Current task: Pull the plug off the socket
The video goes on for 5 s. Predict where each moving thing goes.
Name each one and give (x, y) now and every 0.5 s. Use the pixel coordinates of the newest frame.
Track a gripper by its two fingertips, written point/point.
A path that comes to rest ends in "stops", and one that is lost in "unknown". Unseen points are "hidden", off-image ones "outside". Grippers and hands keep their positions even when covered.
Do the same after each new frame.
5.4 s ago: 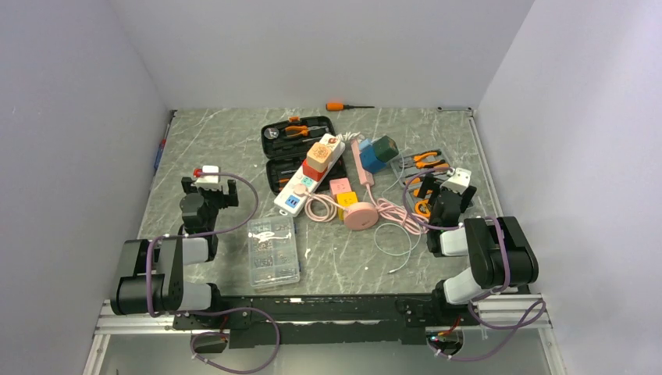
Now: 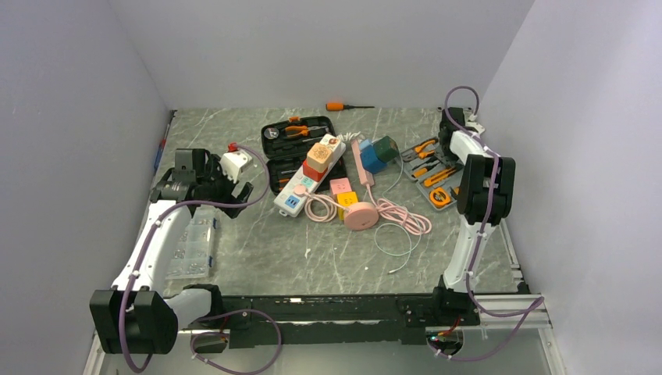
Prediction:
black tool case: (303, 154) (303, 154) (303, 154) (303, 154) (303, 154) (303, 154) (303, 154) (303, 154) (288, 153) (266, 152) (244, 150)
grey case of orange tools: (437, 173) (439, 169) (442, 165) (445, 161) (448, 157) (451, 153) (453, 149) (456, 145) stops
robot's left gripper: (225, 186)/(247, 205) (224, 186)/(246, 205) (224, 186)/(247, 204) (221, 187)/(244, 206) (222, 189)/(245, 207) (225, 187)/(248, 204) (234, 165)/(257, 179) (250, 146)/(271, 160) (274, 149)/(285, 162) (275, 156)/(279, 161) (232, 151)/(236, 155)
robot's right gripper: (444, 164)/(447, 167) (453, 149)/(455, 151) (435, 147)/(448, 158) (418, 163)/(418, 163) (413, 163)/(413, 163) (419, 138)/(419, 139) (407, 122)/(421, 133) (365, 159)/(384, 164) (375, 162)/(395, 168) (378, 164)/(396, 169) (381, 169)/(399, 173)

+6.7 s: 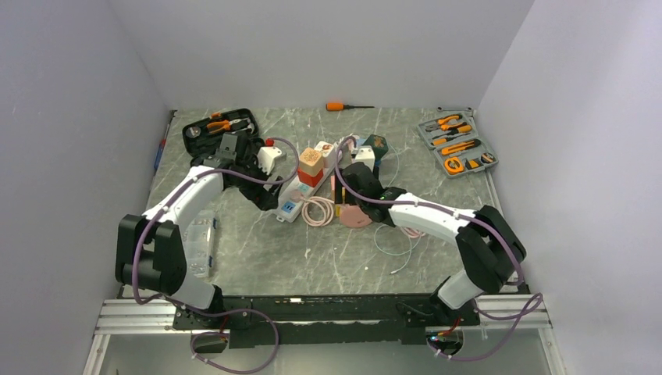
white power strip with red and beige cubes: (307, 181) (307, 181) (307, 183) (307, 186) (308, 192) (309, 194) (309, 195) (309, 195) (310, 198) (315, 210) (315, 210)
pink cube adapter: (340, 184) (340, 184) (340, 185) (340, 186) (340, 188) (341, 188) (342, 189) (343, 190) hidden hidden (349, 200)
yellow cube adapter: (344, 202) hidden hidden hidden (350, 200) (351, 201) (352, 201) hidden hidden hidden (361, 209)
round pink socket: (355, 214) (355, 214) (356, 214) (360, 214) (363, 213) hidden hidden hidden hidden (380, 220) hidden
pink plug with coiled cord: (317, 209) (317, 211) (317, 214) (317, 219) (321, 227) (323, 228) (324, 229) (325, 230) (325, 234) (333, 245) (337, 244)
bundled pink cable: (398, 218) (397, 217) (396, 215) (396, 211) (399, 207) (402, 207) (404, 206) (403, 203) (404, 200) (411, 201) (413, 203)
thin white cable: (395, 239) (395, 239) (396, 239) (400, 237) (405, 234) (408, 233) (410, 232) (410, 230) (413, 228) (416, 225) hidden
robot's left gripper: (259, 189)/(277, 206) (260, 190)/(277, 207) (234, 192)/(254, 204) stops
robot's right gripper: (338, 191)/(360, 190) (318, 190)/(340, 185) (293, 197)/(313, 187) (297, 204)/(308, 198) (313, 213)/(313, 213) (323, 237)/(326, 235) (297, 199)/(315, 190) (310, 210)/(325, 202) (317, 216)/(323, 214) (323, 231)/(337, 225) (315, 229)/(328, 221)

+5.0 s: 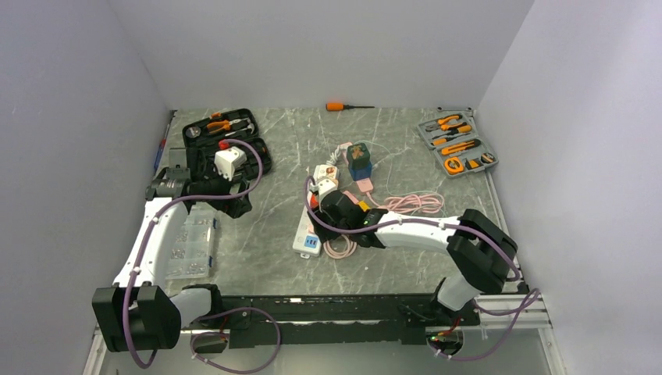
white power strip with red and beige cubes: (316, 210) (316, 210) (317, 210) (319, 210) (321, 210) (320, 211) (312, 208) (305, 204) (306, 201) stops
round pink socket: hidden hidden hidden hidden hidden (385, 215) (374, 221) (365, 227) (366, 226) (367, 226) hidden
pink plug with coiled cord: (337, 243) (338, 243) (339, 244) (342, 244) (344, 244) (343, 245) (330, 243) (318, 238) (318, 235) stops
robot's left gripper: (230, 192)/(252, 207) (231, 195)/(252, 209) (232, 195)/(252, 210) (232, 195)/(253, 211) (232, 194)/(252, 211) (231, 195)/(252, 212) (233, 192)/(253, 213) (249, 203)/(257, 235) (271, 215)/(275, 240) (285, 216)/(284, 238) (288, 218)/(287, 225)
robot's right gripper: (315, 231)/(328, 222) (317, 232)/(323, 228) (316, 237)/(327, 229) (321, 235)/(331, 228) (330, 232)/(338, 225) (327, 235)/(334, 228) (314, 233)/(315, 232) (307, 219)/(307, 219) (307, 215)/(308, 215) stops

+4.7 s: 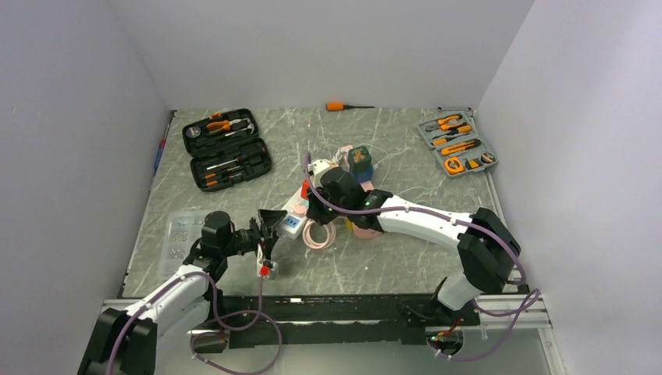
white power strip with red and beige cubes: (307, 198) (308, 197) (309, 197) (309, 196) (300, 193) (298, 193) (298, 193) (300, 194) (298, 199) (297, 203) (296, 206)
pink cube adapter: hidden hidden hidden (347, 196) (344, 197) (336, 200) (335, 201) (335, 202) (338, 206) (341, 210) (341, 215)
bundled pink cable: hidden hidden hidden (394, 216) (395, 216) (397, 213) (400, 212) (401, 212) (402, 209) (403, 206) (403, 202)
robot's left gripper: (287, 214)/(286, 227) (290, 217)/(288, 224) (289, 216)/(287, 223) (289, 216)/(286, 223) (283, 214)/(280, 220) (283, 213)/(280, 220) (282, 213)/(278, 220) (283, 215)/(278, 222) (282, 220)/(277, 226) (281, 221)/(275, 229) (272, 233)/(260, 260)
robot's right gripper: (307, 215)/(308, 215) (298, 218)/(317, 205) (302, 222)/(323, 205) (309, 220)/(324, 206) (305, 215)/(312, 206) (307, 209)/(308, 208) (307, 209)/(308, 208) (310, 208)/(311, 207) (323, 198)/(325, 198) (335, 194)/(336, 193) (328, 232)/(329, 231)

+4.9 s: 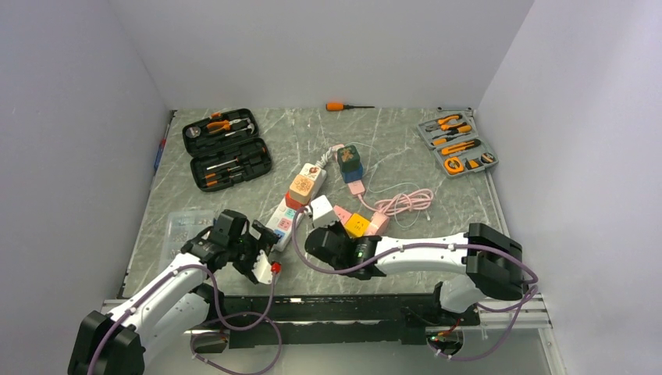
pink power strip with blue and green cubes: (351, 168) (351, 168) (351, 168) (351, 168) (350, 169) (344, 171) stops
pink cube adapter: (341, 215) hidden hidden (339, 219) (340, 222) (337, 240) (327, 253) (331, 251) hidden hidden hidden
yellow cube adapter: (356, 225) hidden hidden (357, 227) (358, 228) (358, 239) (349, 250) (351, 250) (354, 248) stops
round pink socket: (375, 226) hidden hidden (375, 230) (377, 230) (377, 239) hidden hidden hidden hidden (375, 233)
pink plug with coiled cord: hidden hidden (347, 260) (348, 258) (356, 260) (366, 273) (363, 283) stops
bundled pink cable: (403, 202) (403, 203) (403, 203) (403, 203) (401, 202) (391, 202) (377, 202) (376, 200) (375, 198) (378, 196) (380, 194)
thin white cable: (403, 204) (402, 202) (401, 201) hidden hidden hidden (374, 182) stops
robot's left gripper: (272, 232)/(260, 259) (277, 214)/(272, 246) (277, 207)/(275, 240) (277, 211)/(274, 245) (276, 216)/(272, 250) (286, 216)/(283, 249) (318, 233)/(314, 264) (336, 232)/(339, 261) (345, 236)/(348, 263) (348, 240)/(350, 262) (352, 235)/(353, 255)
robot's right gripper: (328, 229)/(330, 228) (324, 249)/(339, 241) (344, 216)/(370, 215) (370, 209)/(394, 214) (374, 213)/(387, 215) (372, 221)/(380, 222) (360, 229)/(368, 229) (361, 229)/(369, 229) (361, 230)/(370, 229) (361, 228)/(370, 228) (359, 226)/(382, 227)

